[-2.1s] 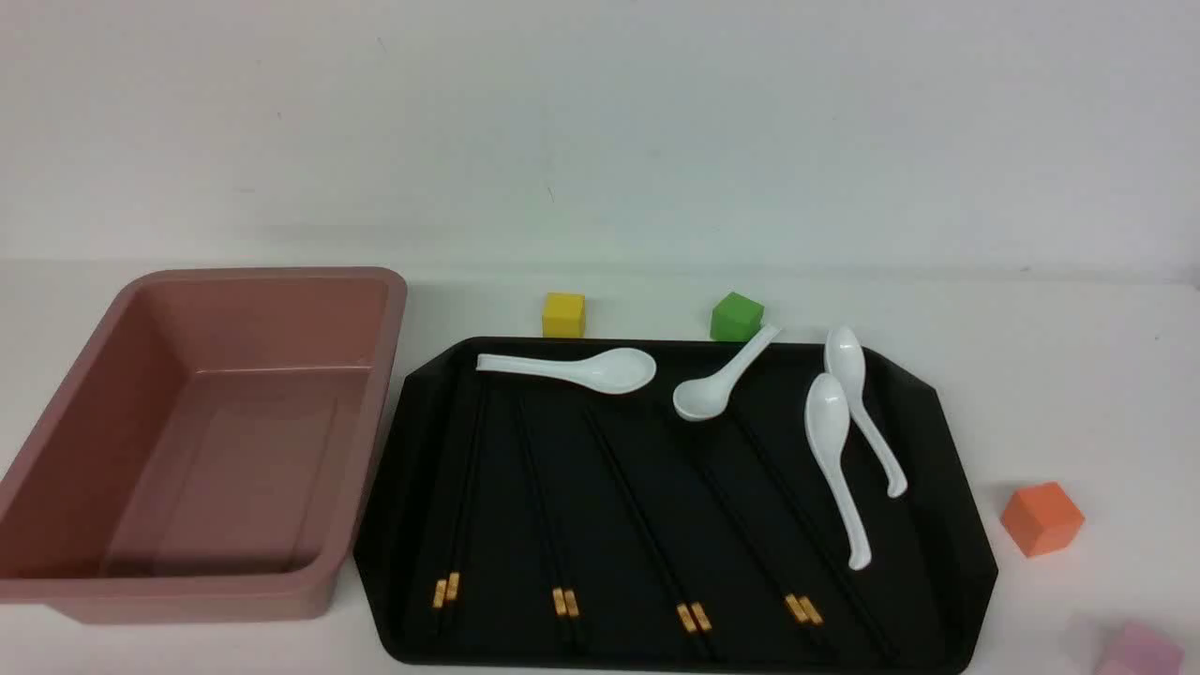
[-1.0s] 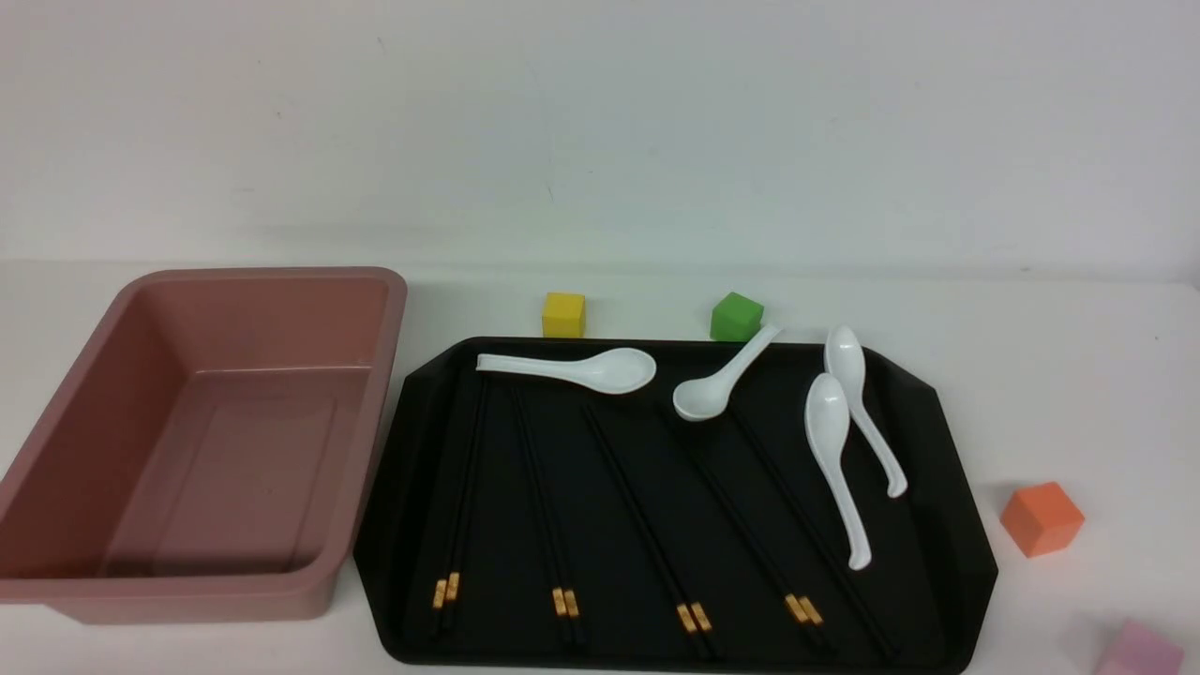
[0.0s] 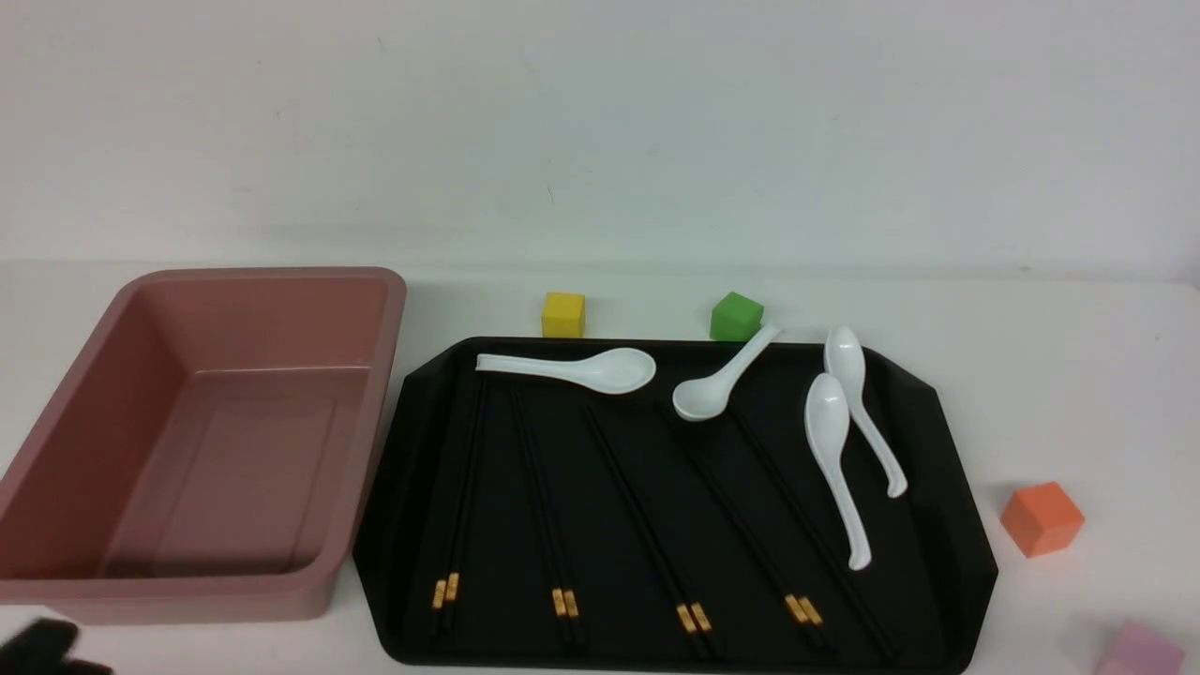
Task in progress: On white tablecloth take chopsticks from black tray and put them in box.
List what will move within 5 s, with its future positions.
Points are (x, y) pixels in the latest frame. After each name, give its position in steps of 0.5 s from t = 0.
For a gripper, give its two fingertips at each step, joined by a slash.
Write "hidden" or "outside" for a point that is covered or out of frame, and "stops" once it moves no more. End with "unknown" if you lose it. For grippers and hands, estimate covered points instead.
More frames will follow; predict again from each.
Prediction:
pair of black chopsticks with gold bands: (463, 502) (463, 502) (463, 502) (463, 502) (463, 502) (463, 502) (463, 502) (463, 502) (463, 502) (466, 502) (482, 484)
robot's left gripper: outside/(69, 639) outside (359, 609)/(359, 609) (555, 611)/(555, 611) (432, 545)/(433, 545) (443, 549)/(464, 548) (430, 557)/(477, 555) (437, 548)/(478, 545) (441, 533)/(480, 531) (445, 539)/(482, 536) (464, 544)/(482, 543)

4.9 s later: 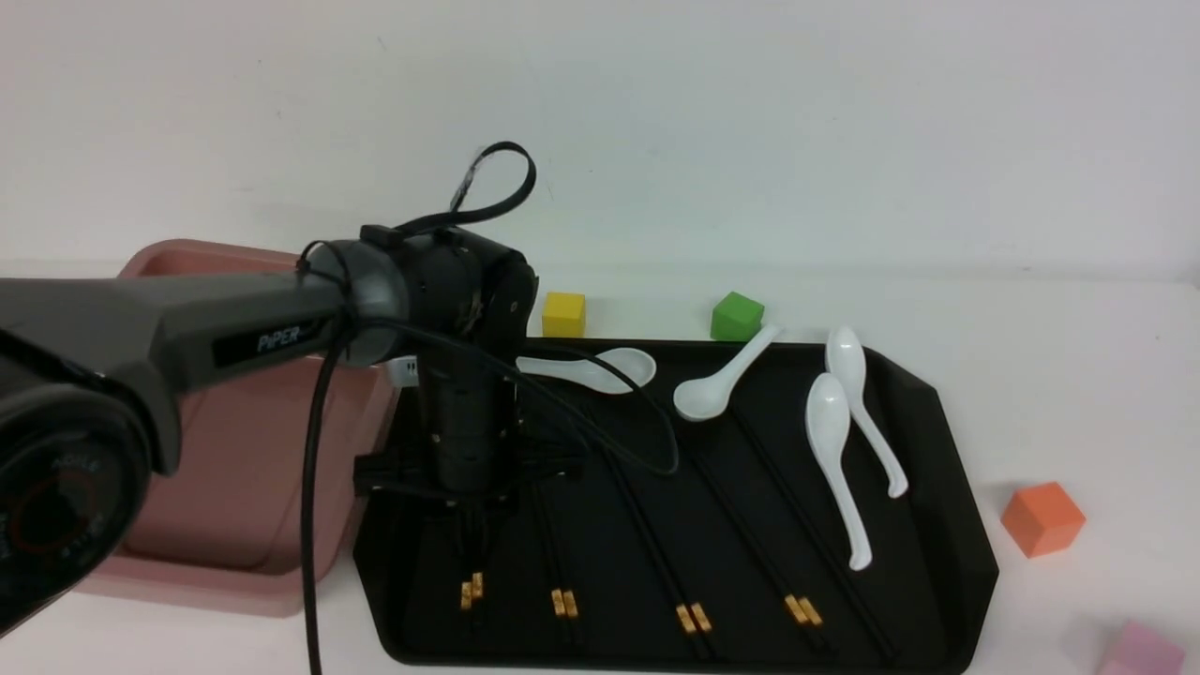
pair of black chopsticks with gold bands: (478, 501) (499, 416) (251, 400) (175, 429) (200, 465) stops
robot's left gripper: (464, 545)/(482, 543) (488, 469)/(508, 466) (153, 387)/(176, 385) (159, 477)/(178, 476) (114, 439)/(155, 436) (117, 386)/(117, 386) (70, 520)/(70, 520) outside (9, 669)/(10, 669) outside outside

